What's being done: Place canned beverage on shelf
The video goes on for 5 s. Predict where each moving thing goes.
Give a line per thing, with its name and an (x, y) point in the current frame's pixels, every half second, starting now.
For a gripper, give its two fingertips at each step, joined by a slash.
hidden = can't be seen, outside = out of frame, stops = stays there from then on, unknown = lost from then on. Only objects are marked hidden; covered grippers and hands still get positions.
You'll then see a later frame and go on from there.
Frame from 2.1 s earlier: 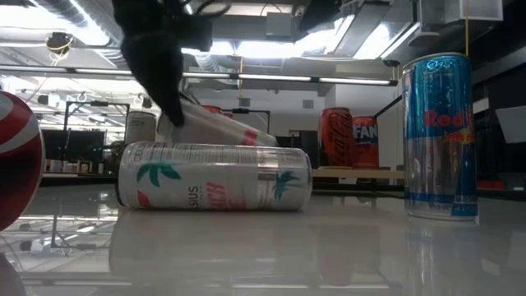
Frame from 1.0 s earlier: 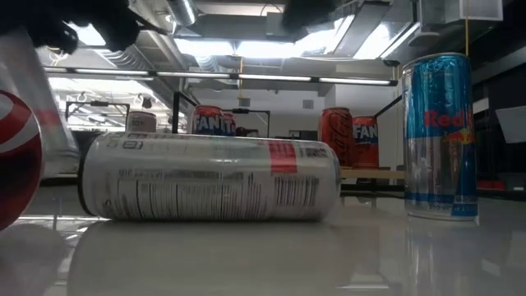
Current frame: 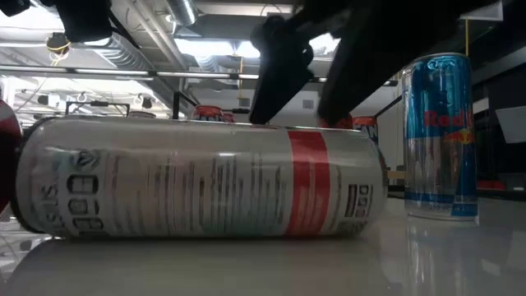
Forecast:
white Celsius Peach Vibe can: (200, 178) (193, 177) (189, 177) (189, 177) (189, 177) (189, 177) (189, 177) (192, 177) (195, 177) (193, 177) (188, 176)
right gripper: (257, 123)/(327, 123) (255, 124)/(320, 127) (254, 125)/(316, 130) (254, 125)/(316, 130) (254, 125)/(316, 130) (254, 125)/(316, 130) (254, 125)/(316, 130) (256, 125)/(319, 131) (251, 111)/(305, 114) (249, 105)/(300, 107) (248, 104)/(299, 105)

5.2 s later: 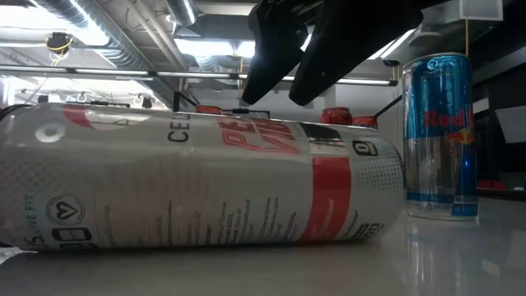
white Celsius Peach Vibe can: (186, 176) (182, 177) (188, 180) (204, 183) (215, 186) (226, 188) (230, 189) stops

